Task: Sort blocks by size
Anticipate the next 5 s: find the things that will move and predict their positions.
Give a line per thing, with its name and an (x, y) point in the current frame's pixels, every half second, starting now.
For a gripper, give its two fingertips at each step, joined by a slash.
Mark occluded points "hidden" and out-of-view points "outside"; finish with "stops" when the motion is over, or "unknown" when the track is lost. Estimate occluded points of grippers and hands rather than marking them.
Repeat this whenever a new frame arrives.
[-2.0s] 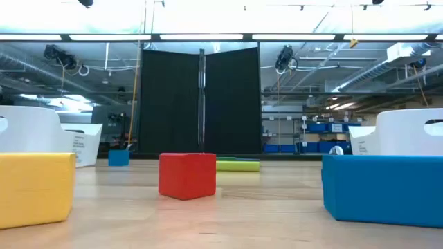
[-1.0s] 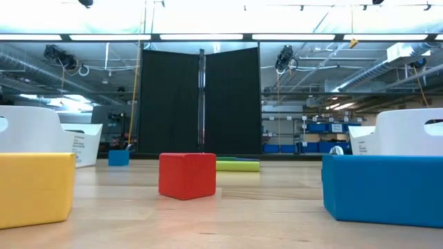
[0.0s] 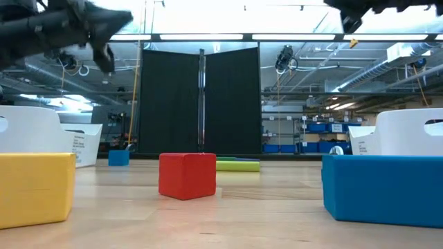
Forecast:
small blue cube: (118, 158) (118, 158) (118, 158) (118, 158) (115, 140) (110, 117) (105, 95) hidden hidden hidden hidden
purple block: (244, 161) (244, 161) (244, 161) (244, 161) (244, 161) (244, 161) (244, 161) (244, 160) (244, 159) (244, 158) (277, 96)
robot's left gripper: (134, 13)/(132, 8) (162, 61)/(163, 59) (147, 124)/(142, 125) (132, 143)/(122, 149) (124, 154)/(113, 160) (124, 162)/(117, 165) (130, 101)/(127, 100) (51, 124)/(43, 125) (105, 90)/(104, 80) (148, 110)/(156, 107) (166, 129)/(172, 131)
robot's right gripper: outside/(319, 2) (310, 7)/(305, 16) (313, 3)/(307, 12) outside/(310, 7) outside/(310, 7) outside/(310, 7) (290, 44)/(288, 49) (245, 119)/(252, 120) (239, 161)/(254, 160) (242, 170)/(252, 168) (271, 110)/(273, 110)

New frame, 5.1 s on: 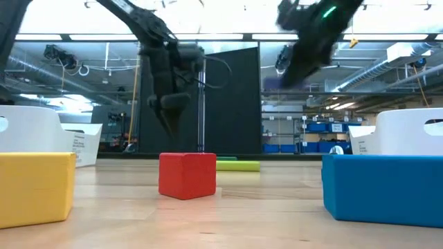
purple block: (284, 84) (377, 102) hidden hidden hidden hidden hidden hidden hidden hidden hidden
small green block: (224, 160) (224, 160) (224, 160) (225, 160) (231, 160) (237, 160) (242, 160) stops
lime green cylinder: (237, 166) (237, 166) (237, 166) (237, 166) (237, 166) (237, 166) (237, 166) (237, 166) (237, 166) (234, 166) (290, 96)
robot's left gripper: (169, 134)/(175, 137) (171, 150)/(176, 153) (168, 166)/(171, 169) (211, 146)/(213, 146) (326, 98)/(331, 93) (392, 110)/(405, 102) (360, 85)/(370, 77) (221, 39)/(222, 35) (158, 24)/(156, 14) (144, 10)/outside (168, 48)/(168, 39)
robot's right gripper: (286, 90)/(288, 90) (398, 123)/(400, 123) (380, 93)/(382, 99) (381, 33)/(373, 47) outside outside outside (310, 32)/(306, 42) (250, 151)/(251, 147) (247, 179)/(248, 176) (290, 106)/(289, 106)

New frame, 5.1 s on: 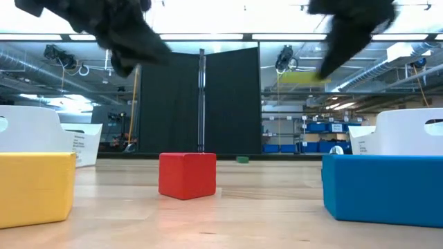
long red block: hidden hidden hidden hidden hidden hidden (347, 37) (402, 87) hidden hidden hidden
robot's left gripper: (170, 65)/(170, 56) (98, 85)/(88, 75) outside outside outside outside (348, 41)/(361, 28) (407, 86)/(423, 77) (368, 72)/(387, 60) (199, 73)/(190, 56) (205, 135)/(165, 138)
robot's right gripper: (321, 83)/(319, 84) (442, 114)/(438, 112) (422, 102)/(409, 104) (409, 92)/(394, 97) (410, 90)/(390, 95) (414, 76)/(390, 83) outside outside outside outside outside

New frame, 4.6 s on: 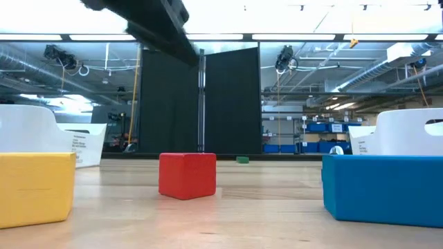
red cube: (187, 176) (186, 176) (173, 155) (107, 76) (36, 104) hidden hidden hidden hidden hidden hidden
red cube: hidden hidden hidden hidden hidden hidden hidden (354, 55) (179, 44) (66, 71) hidden
robot's left gripper: (196, 66)/(174, 44) (206, 145)/(168, 153) (198, 182)/(182, 189) (103, 77)/(97, 73) (37, 111)/(36, 110) (92, 85)/(82, 50) (107, 39)/outside (12, 10)/outside outside outside outside
robot's right gripper: outside outside outside outside (389, 20)/(354, 39) outside outside outside/(433, 98) (151, 45)/(155, 49) (49, 68)/(62, 71) (22, 75)/(57, 86)

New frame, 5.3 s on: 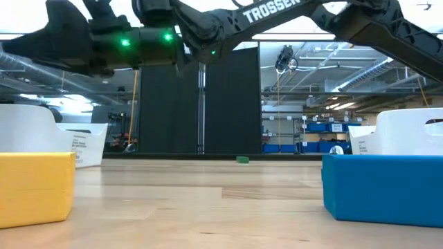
thick blue rectangular block: (388, 190) (388, 190) (388, 190) (388, 190) (388, 190) (385, 189) (379, 159) (373, 54) (404, 88) hidden hidden
yellow block: (35, 190) (35, 190) (35, 190) (35, 190) (35, 190) (35, 190) (35, 190) (35, 190) (35, 190) (35, 190) (73, 135)
robot's left gripper: outside outside outside (53, 92)/(54, 93) (95, 97)/(92, 81) (116, 76)/(116, 64) (134, 60)/(121, 36) (111, 82)/(37, 47) (66, 148)/outside (74, 200)/outside (55, 178)/(27, 183)
robot's right gripper: (8, 45)/(37, 58) outside/(28, 45) (103, 33)/(107, 43) (263, 63)/(255, 70) (381, 101)/(316, 115) (420, 151)/(328, 157) (375, 204)/(350, 192) (371, 55)/(366, 53) (402, 103)/(402, 98) (381, 92)/(384, 88) (348, 97)/(347, 110)

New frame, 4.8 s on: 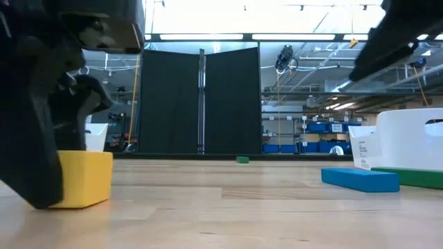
yellow block: (71, 179) (77, 68) hidden hidden hidden hidden hidden hidden hidden hidden hidden
flat blue block: (360, 180) (360, 180) (360, 180) (367, 137) (374, 94) (380, 59) hidden hidden hidden hidden hidden
robot's left gripper: (59, 205)/(23, 217) (78, 82)/(75, 79) (40, 108)/(47, 108) (68, 86)/(76, 78) (136, 44)/(143, 24) (195, 95)/(208, 85) (222, 117)/(238, 110) (233, 148)/(254, 146) (226, 157)/(244, 156) (228, 156)/(249, 153) (226, 158)/(250, 151)
robot's right gripper: (357, 70)/(351, 82) (341, 124)/(343, 137) (340, 159)/(351, 158) (353, 193)/(366, 185) (358, 177)/(358, 174) (383, 71)/(384, 70) (396, 92)/(405, 91) (383, 74)/(379, 87) (383, 31)/(375, 59) (374, 33)/(365, 57) (362, 32)/(354, 52)

